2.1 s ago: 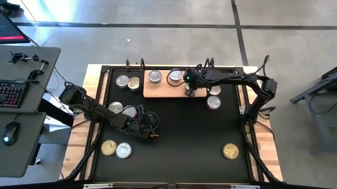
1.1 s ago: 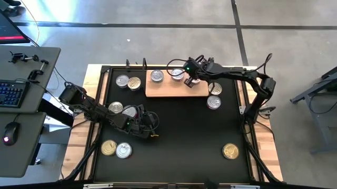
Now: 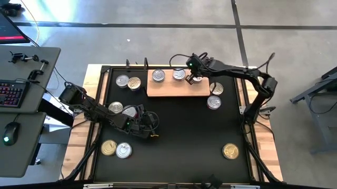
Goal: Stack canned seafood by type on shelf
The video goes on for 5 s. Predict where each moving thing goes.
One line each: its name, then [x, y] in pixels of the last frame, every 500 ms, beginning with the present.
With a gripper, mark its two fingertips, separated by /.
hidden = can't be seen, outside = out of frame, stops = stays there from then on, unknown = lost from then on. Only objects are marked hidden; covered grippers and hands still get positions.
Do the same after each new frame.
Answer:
red can with silver lid: [130, 112] [130, 112] [130, 112] [130, 113] [132, 113] [136, 115] [141, 119] [146, 123] [155, 123] [162, 121] [166, 120]
left gripper: [147, 119]/[142, 133] [144, 119]/[138, 134] [138, 116]/[132, 131] [132, 108]/[127, 123] [132, 107]/[127, 121] [136, 109]/[132, 123] [142, 113]/[137, 126] [147, 116]/[142, 130] [155, 116]/[152, 130] [161, 115]/[159, 129] [164, 113]/[163, 128]
right gripper: [193, 83]/[199, 70] [188, 107]/[191, 92] [191, 134]/[194, 117] [195, 137]/[198, 121] [191, 134]/[196, 118] [188, 132]/[192, 117] [185, 131]/[189, 117] [183, 131]/[185, 117] [181, 132]/[183, 118] [176, 131]/[177, 116] [170, 128]/[171, 114]

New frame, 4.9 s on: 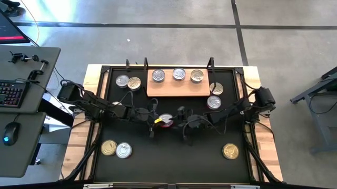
red can with silver lid: [166, 120] [167, 120] [178, 106] [180, 98] [179, 91] [180, 87] stops
left gripper: [164, 113]/[163, 128] [164, 111]/[163, 129] [158, 109]/[158, 127] [156, 109]/[157, 127] [155, 110]/[156, 127] [154, 110]/[156, 127] [152, 110]/[154, 128] [145, 107]/[147, 124] [136, 98]/[140, 113] [127, 88]/[133, 101] [119, 79]/[127, 90]
right gripper: [171, 128]/[171, 114] [168, 128]/[169, 113] [178, 112]/[182, 100] [178, 104]/[183, 92] [177, 97]/[182, 85] [176, 94]/[182, 81] [176, 109]/[181, 93] [184, 131]/[186, 115] [195, 138]/[199, 122] [203, 134]/[207, 118] [201, 132]/[206, 117]

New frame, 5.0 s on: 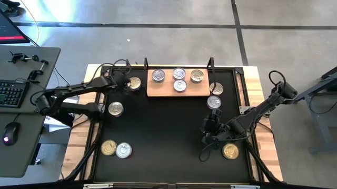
silver can: hidden hidden hidden hidden [139, 112] [156, 128] [167, 129] stops
left gripper: [119, 79]/[127, 90] [119, 79]/[127, 90] [119, 78]/[127, 89] [123, 84]/[129, 95] [137, 106]/[140, 118] [155, 121]/[154, 135] [164, 123]/[162, 138] [159, 125]/[156, 142] [159, 129]/[152, 146] [163, 131]/[156, 145] [163, 128]/[166, 140]
right gripper: [201, 132]/[206, 117] [200, 132]/[205, 117] [199, 131]/[205, 117] [199, 131]/[204, 116] [197, 131]/[201, 116] [195, 130]/[199, 116] [189, 130]/[193, 118] [182, 136]/[187, 125] [181, 144]/[184, 133] [185, 153]/[186, 140] [187, 159]/[187, 146]

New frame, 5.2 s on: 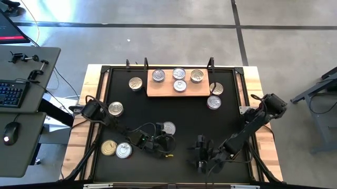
silver can: [168, 129] [168, 132] [167, 123] [165, 105] [163, 90] hidden hidden hidden [159, 88] stops
left gripper: [162, 127]/[171, 137] [162, 129]/[173, 138] [161, 121]/[173, 128] [159, 104]/[172, 109] [156, 90]/[170, 93] [153, 87]/[169, 91] [151, 89]/[168, 95] [153, 107]/[170, 116] [155, 121]/[171, 134] [149, 120]/[165, 132] [124, 107]/[131, 122]
right gripper: [187, 161]/[187, 149] [186, 161]/[187, 149] [186, 161]/[186, 149] [186, 162]/[186, 150] [186, 162]/[186, 150] [186, 162]/[186, 150] [190, 161]/[190, 149] [208, 158]/[210, 145] [222, 155]/[226, 142] [219, 156]/[223, 142] [210, 154]/[214, 142]

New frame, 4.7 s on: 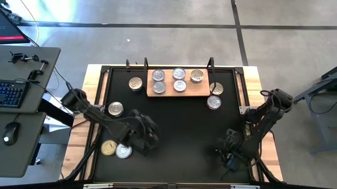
blue and pink can: [116, 109] hidden [117, 109] [123, 113] [145, 116] [160, 113] [170, 110] [176, 103] [181, 103] hidden hidden
left gripper: [136, 114]/[152, 128] [116, 102]/[117, 118] [119, 103]/[113, 115] [127, 108]/[120, 120] [144, 121]/[136, 133] [143, 119]/[136, 133] [157, 104]/[160, 120] [167, 99]/[173, 114] [172, 106]/[179, 118] [180, 100]/[180, 115] [180, 98]/[179, 112]
right gripper: [215, 153]/[220, 140] [206, 154]/[210, 143] [206, 154]/[210, 143] [206, 154]/[210, 143] [206, 154]/[209, 143] [204, 152]/[206, 140] [204, 153]/[206, 142] [204, 154]/[206, 143] stops

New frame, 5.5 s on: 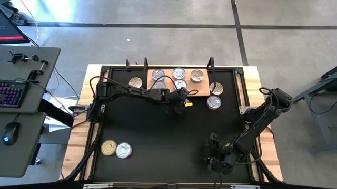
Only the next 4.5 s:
blue and pink can: hidden hidden [184, 114] [177, 132] [176, 143] [178, 145] [180, 142] stops
left gripper: [180, 97]/[178, 109] [179, 97]/[177, 109] [184, 109]/[181, 121] [175, 124]/[171, 137] [172, 135]/[168, 146] [174, 137]/[170, 148] [176, 134]/[172, 145] stops
right gripper: [203, 157]/[205, 145] [200, 158]/[202, 146] [200, 162]/[203, 150] [190, 156]/[194, 143] [184, 154]/[188, 141] [183, 155]/[187, 141] [184, 152]/[190, 139] [183, 150]/[190, 138] [184, 151]/[190, 139] [182, 150]/[188, 138]

